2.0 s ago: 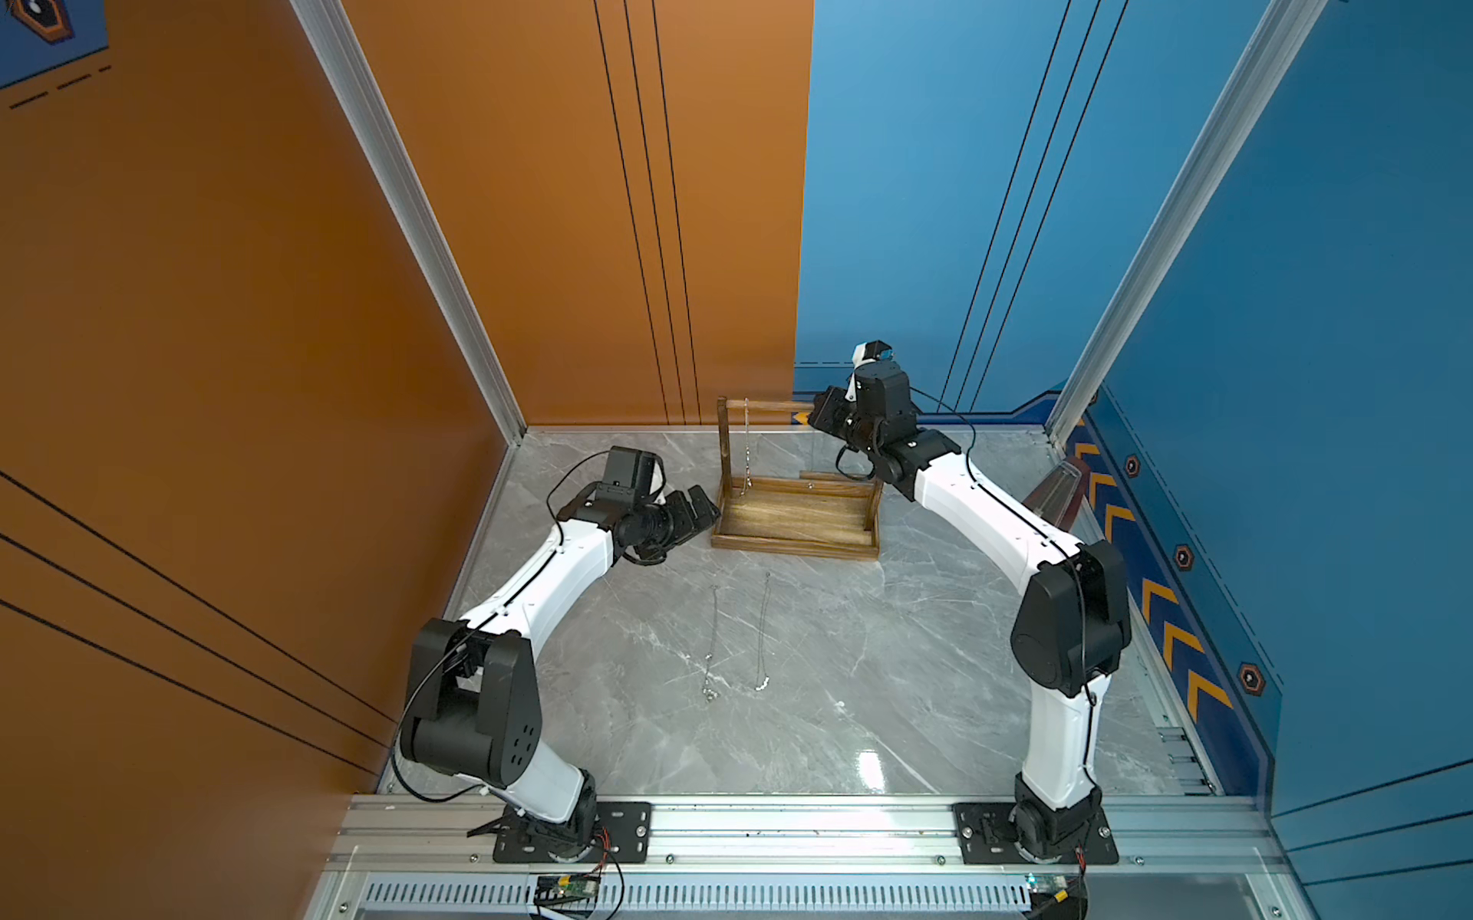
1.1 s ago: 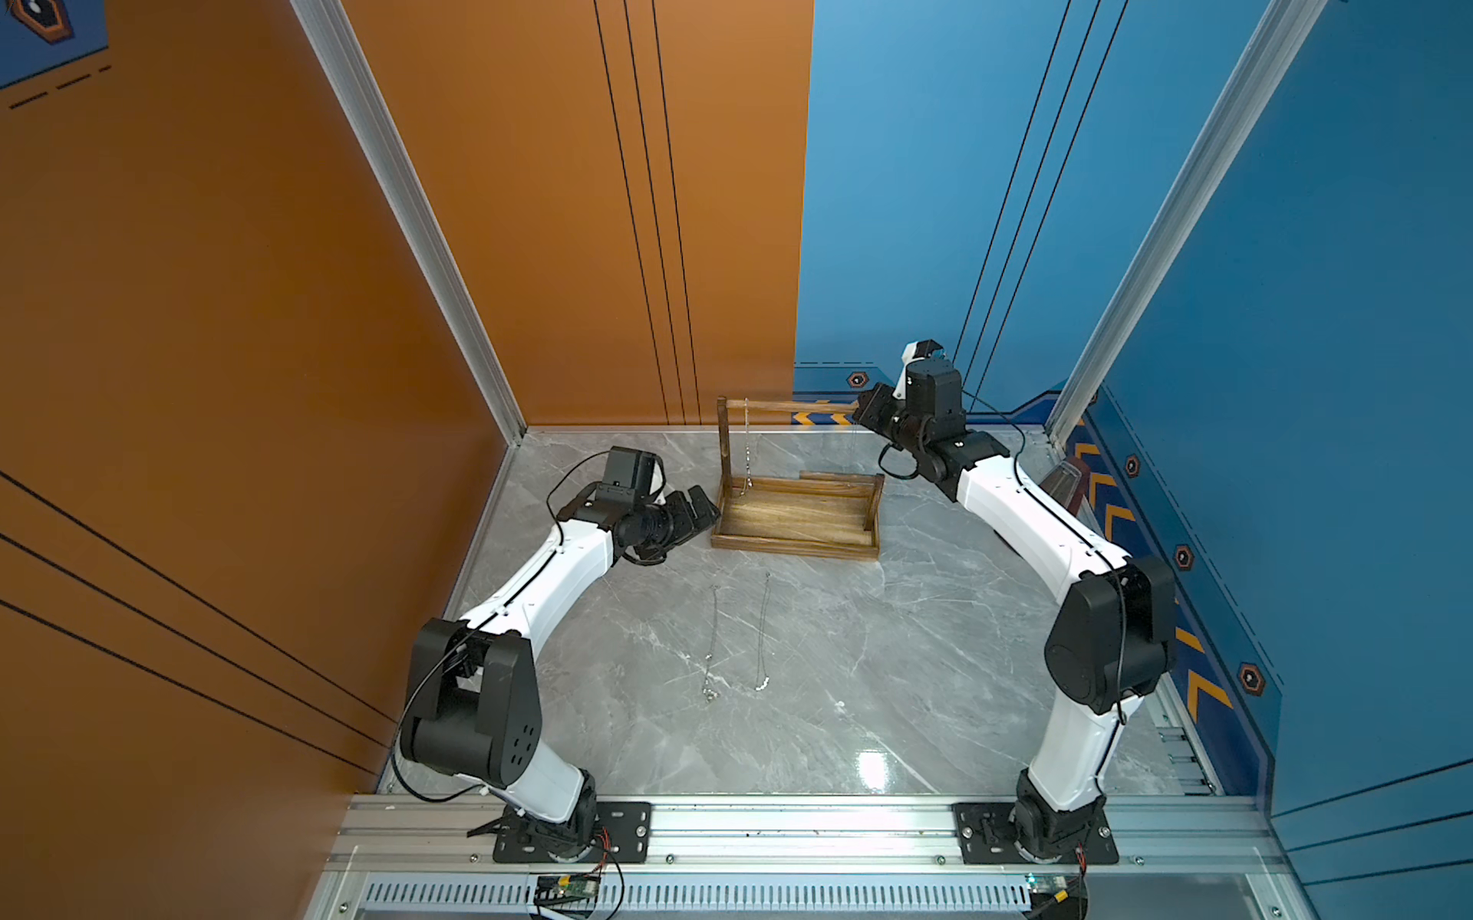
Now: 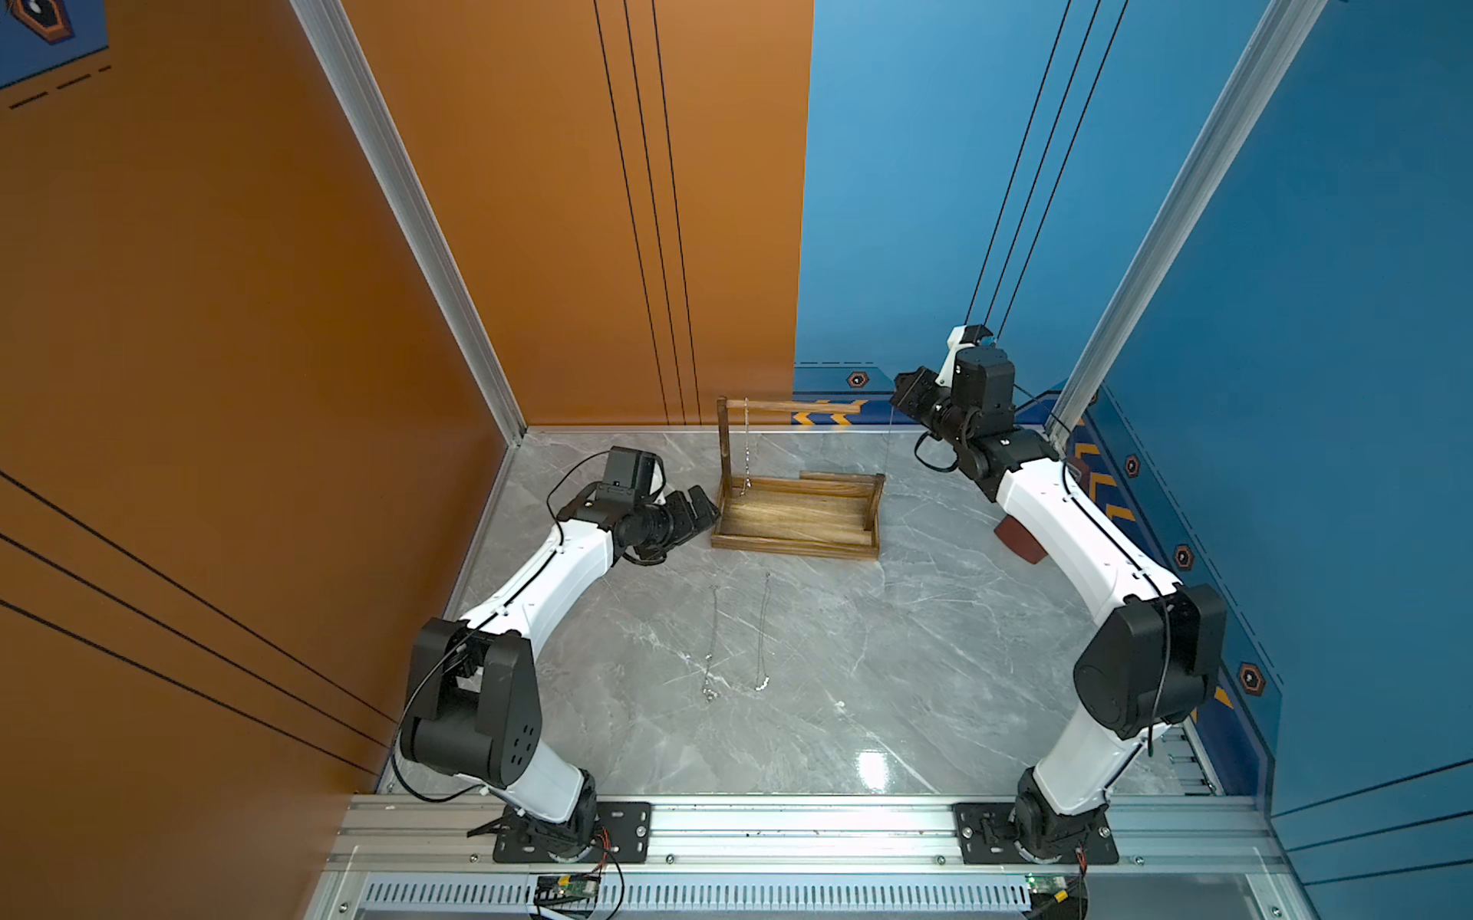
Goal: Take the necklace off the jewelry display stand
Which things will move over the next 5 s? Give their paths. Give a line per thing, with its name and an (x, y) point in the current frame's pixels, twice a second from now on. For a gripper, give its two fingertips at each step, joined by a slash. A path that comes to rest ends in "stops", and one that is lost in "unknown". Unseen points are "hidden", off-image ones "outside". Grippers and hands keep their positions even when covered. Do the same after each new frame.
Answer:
thin pendant necklace: (886, 444) (902, 439) (928, 431) (939, 459) (931, 489) (911, 507) stops
robot's left gripper: (676, 541)/(719, 514) (675, 534)/(719, 510) (682, 518)/(729, 503) (729, 516)/(779, 530) (773, 533)/(813, 558) (818, 543)/(851, 569) (854, 542)/(884, 576) (877, 537)/(903, 566) (888, 547)/(910, 572) (896, 557)/(910, 573) (901, 560)/(911, 572)
robot's right gripper: (899, 377)/(901, 378) (922, 361)/(923, 363) (955, 353)/(956, 355) (966, 392)/(967, 393) (955, 437)/(957, 438) (927, 453)/(929, 453) stops

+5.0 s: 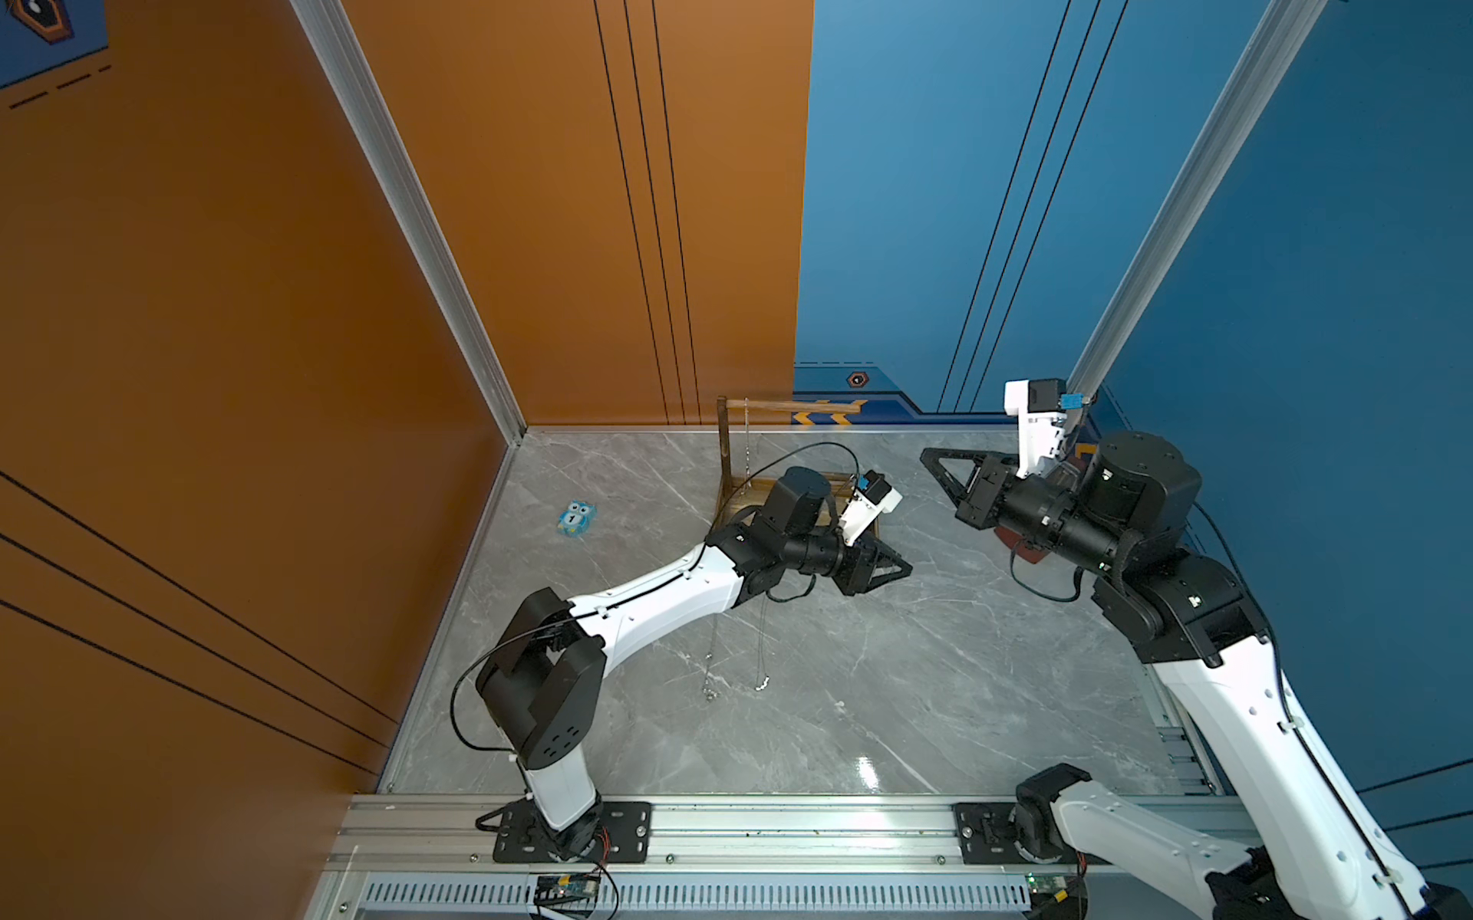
thin pendant necklace: (911, 511) (914, 508) (913, 519) (899, 550) (863, 612) (845, 639) (831, 651) (826, 658) stops
robot's left gripper: (901, 560)/(911, 572) (907, 566)/(910, 569) (904, 578)/(905, 579) (889, 606)/(889, 607) (855, 666)/(856, 666) (828, 691)/(829, 692) (817, 711)/(818, 711) stops
robot's right gripper: (923, 454)/(925, 454) (925, 454)/(927, 454) (926, 462)/(928, 462) (907, 495)/(909, 495) (869, 550)/(871, 550) (856, 580)/(857, 580) (842, 582)/(844, 582) (835, 593)/(837, 593) (826, 587)/(828, 587) (814, 584)/(815, 584) (811, 585)/(813, 585)

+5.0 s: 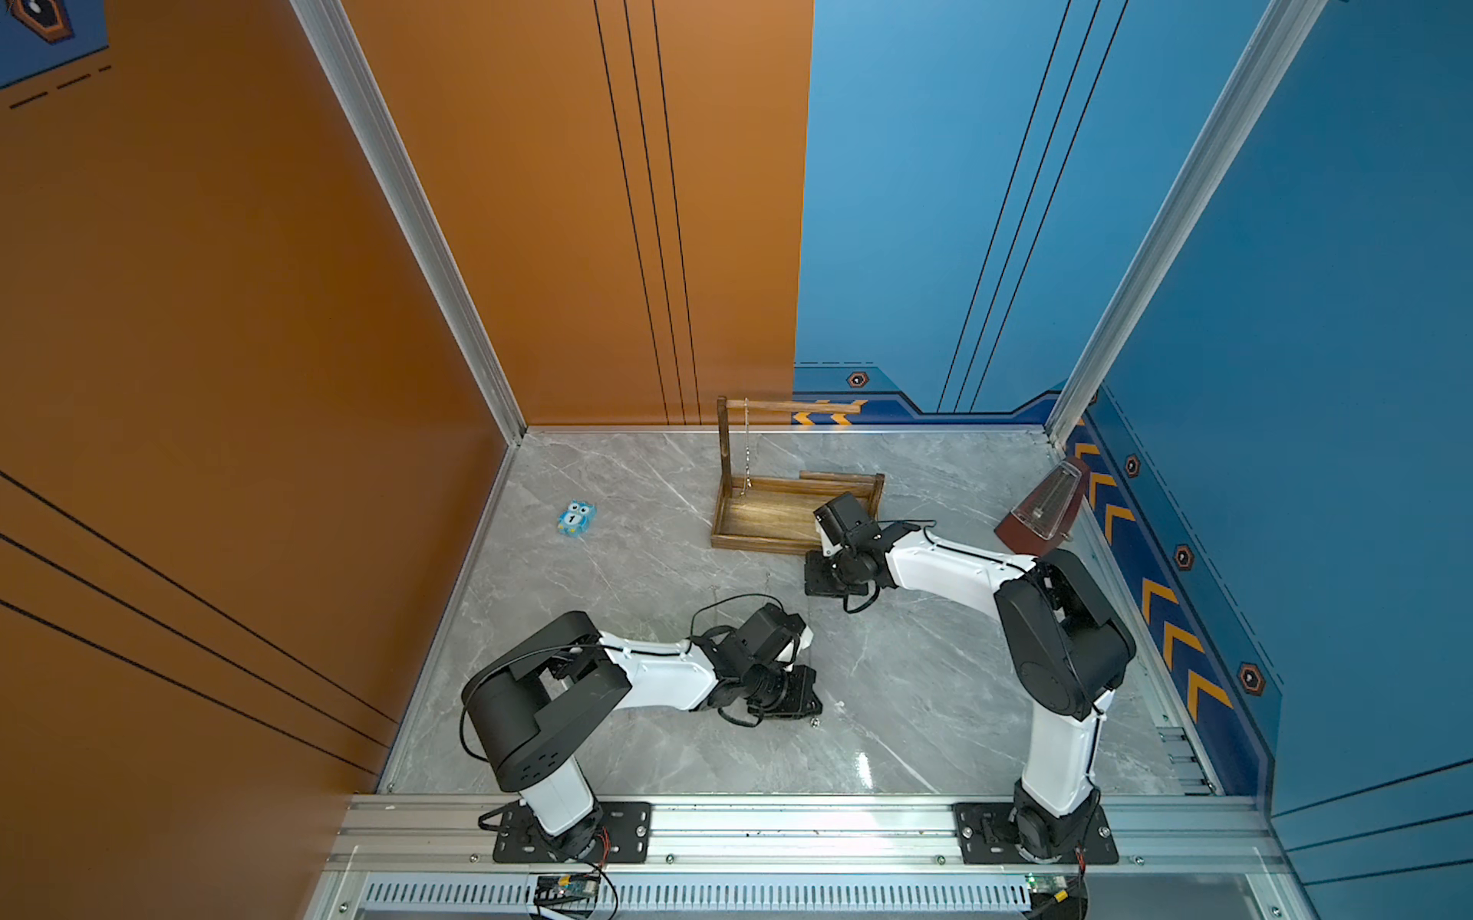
robot's left gripper: (820, 710)/(821, 710) (819, 710)/(822, 710) (819, 710)/(827, 710) (811, 711)/(822, 711) (804, 710)/(822, 708) (797, 704)/(826, 703) (789, 680)/(832, 682) (769, 660)/(814, 660) (747, 599)/(792, 594) (721, 571)/(753, 563) (684, 546)/(718, 537)
robot's right gripper: (811, 584)/(813, 584) (808, 584)/(811, 584) (809, 583)/(811, 584) (805, 582)/(816, 583) (801, 577)/(823, 580) (800, 557)/(827, 562) (887, 556)/(919, 566) (950, 575)/(983, 590) (946, 585)/(975, 594) (904, 595)/(932, 596) (823, 505)/(850, 505)

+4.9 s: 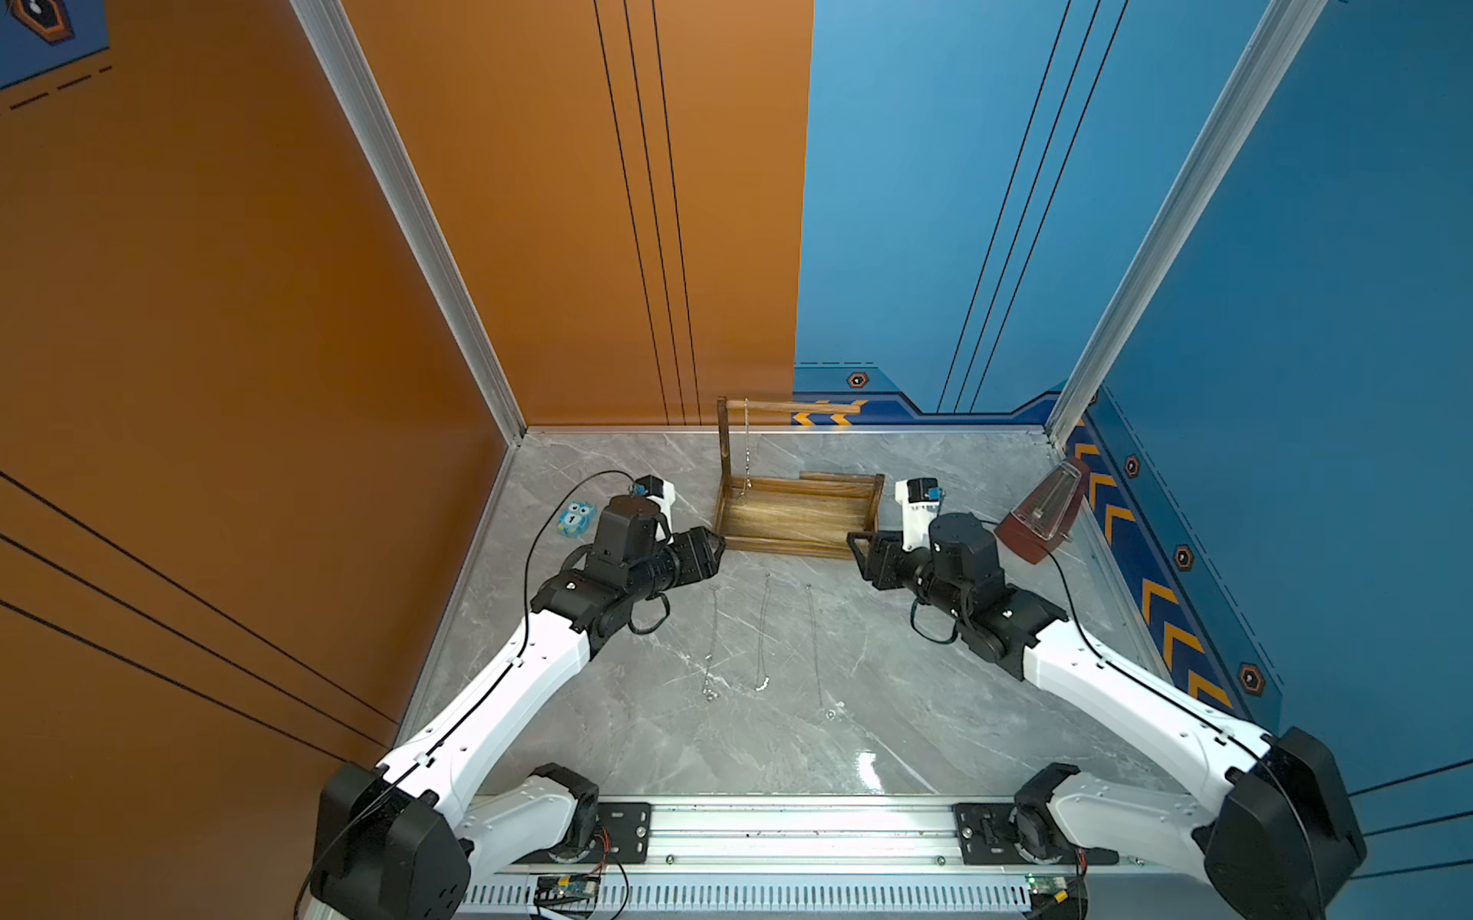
silver chain necklace: (746, 446) (746, 446) (746, 446) (746, 446) (745, 447) (743, 449) (746, 449) (750, 449) (753, 449) (781, 449) (814, 451)
robot's right gripper: (848, 536)/(875, 534) (754, 449)/(781, 450) (730, 437)/(755, 439) (730, 425)/(754, 428) (737, 412)/(754, 415) (745, 413)/(748, 414) (746, 412)/(748, 413) (751, 410)/(752, 411) (756, 405)/(757, 406) (779, 401)/(780, 401) (819, 401)/(821, 401)

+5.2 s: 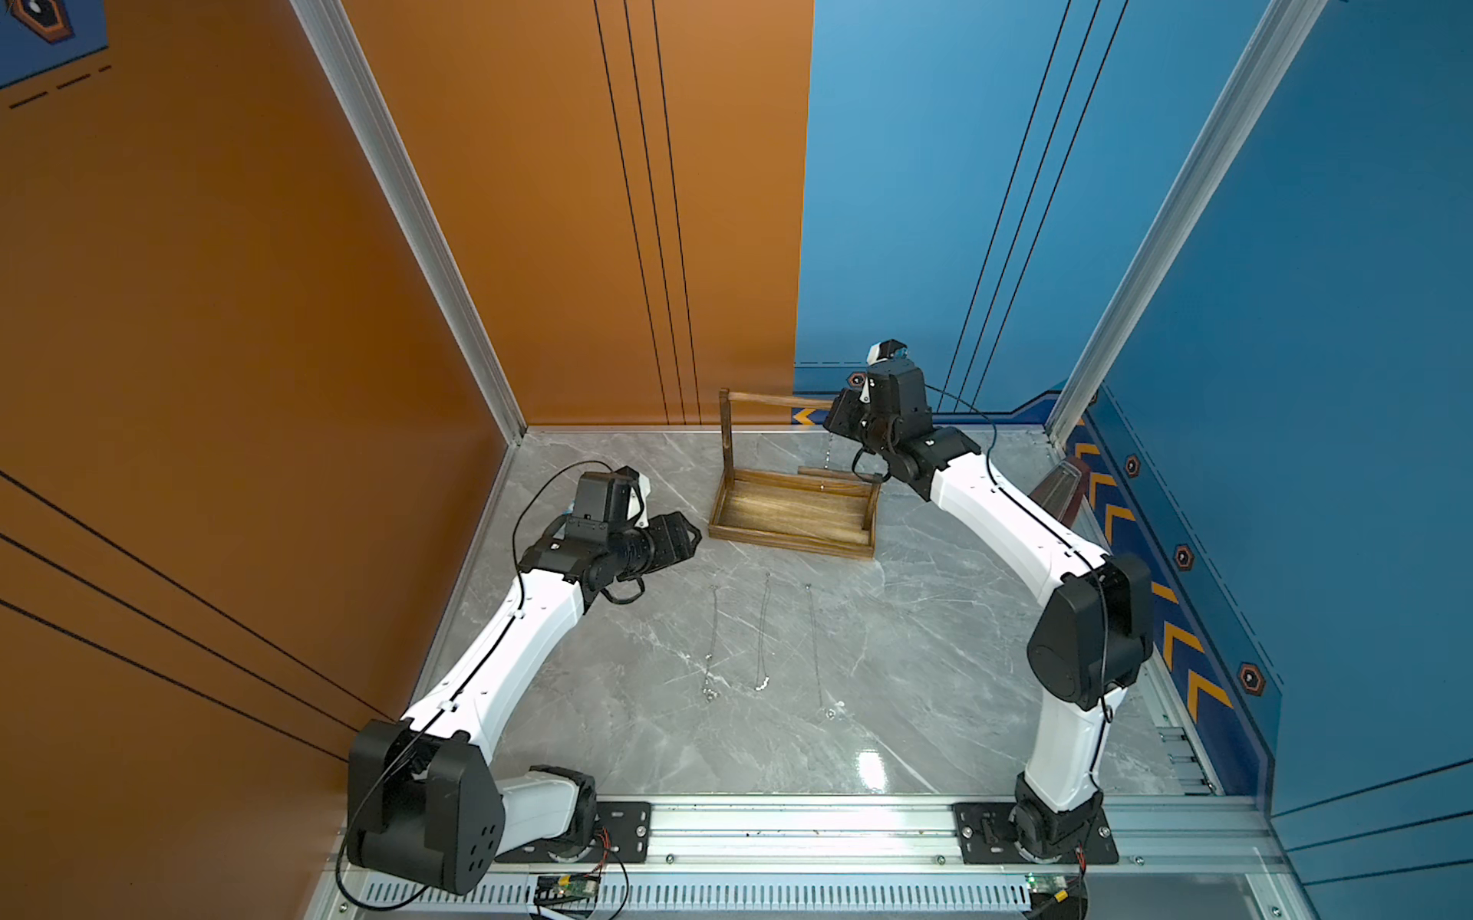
silver chain necklace: (829, 453) (861, 455) (881, 453) (892, 440) (906, 436) (902, 463) (866, 522) (849, 561) (863, 585) (886, 592) (893, 598)
robot's left gripper: (663, 550)/(699, 535) (663, 550)/(699, 535) (662, 550)/(701, 535) (662, 553)/(703, 537) (661, 555)/(709, 538) (664, 549)/(713, 535) (661, 542)/(712, 534) (655, 529)/(706, 527) (756, 561)/(793, 586) (836, 584)/(866, 626) (881, 587)/(908, 635)
robot's right gripper: (837, 401)/(838, 402) (872, 405)/(873, 406) (891, 398)/(892, 399) (901, 387)/(902, 388) (923, 365)/(925, 365) (922, 401)/(923, 402) (881, 467)/(882, 467) (855, 513)/(856, 513) (867, 553)/(868, 552) (888, 571)/(889, 571) (892, 578)/(893, 577)

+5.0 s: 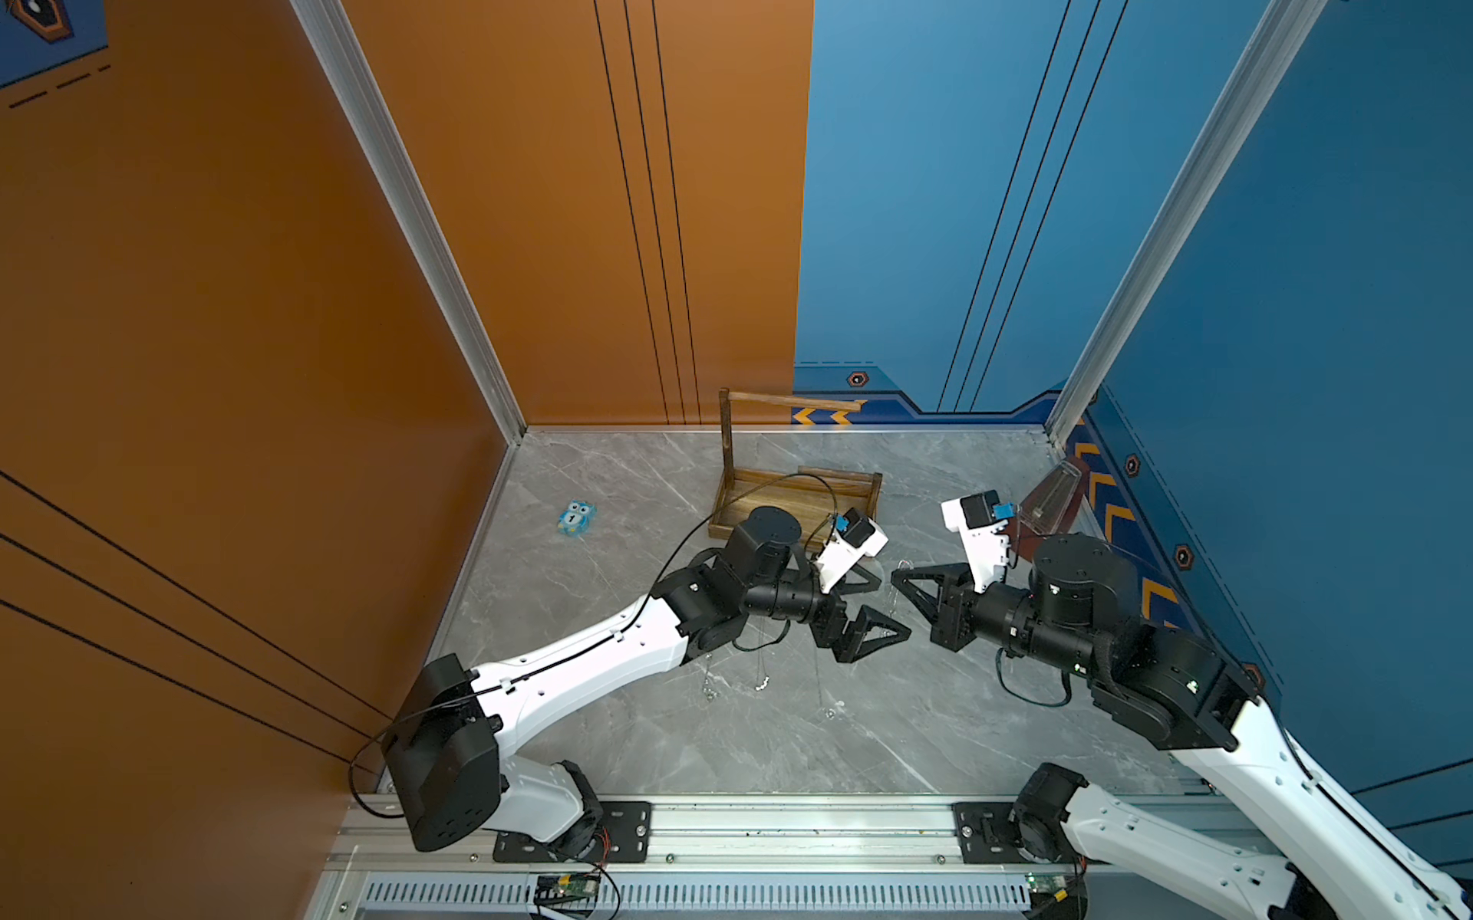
silver chain necklace: (893, 598) (896, 595) (902, 593) (914, 593) (917, 596) (923, 597) (920, 602) (917, 613) (911, 632) (903, 649) (898, 655)
robot's left gripper: (881, 587)/(908, 635) (899, 602)/(917, 635) (908, 611)/(920, 633) (910, 626)/(920, 643) (912, 646)/(921, 661) (913, 652)/(918, 659) (912, 651)/(914, 653) (908, 670)/(910, 672) (907, 696)/(910, 698) (892, 705)/(894, 706) (885, 710)/(887, 712)
robot's right gripper: (892, 578)/(893, 577) (894, 577)/(896, 577) (903, 575)/(904, 574) (914, 570)/(915, 570) (921, 568)/(922, 567) (924, 568)/(925, 568) (926, 573)/(928, 572) (923, 579)/(924, 579) (916, 594)/(917, 594) (913, 605)/(915, 605) (907, 604)/(908, 604)

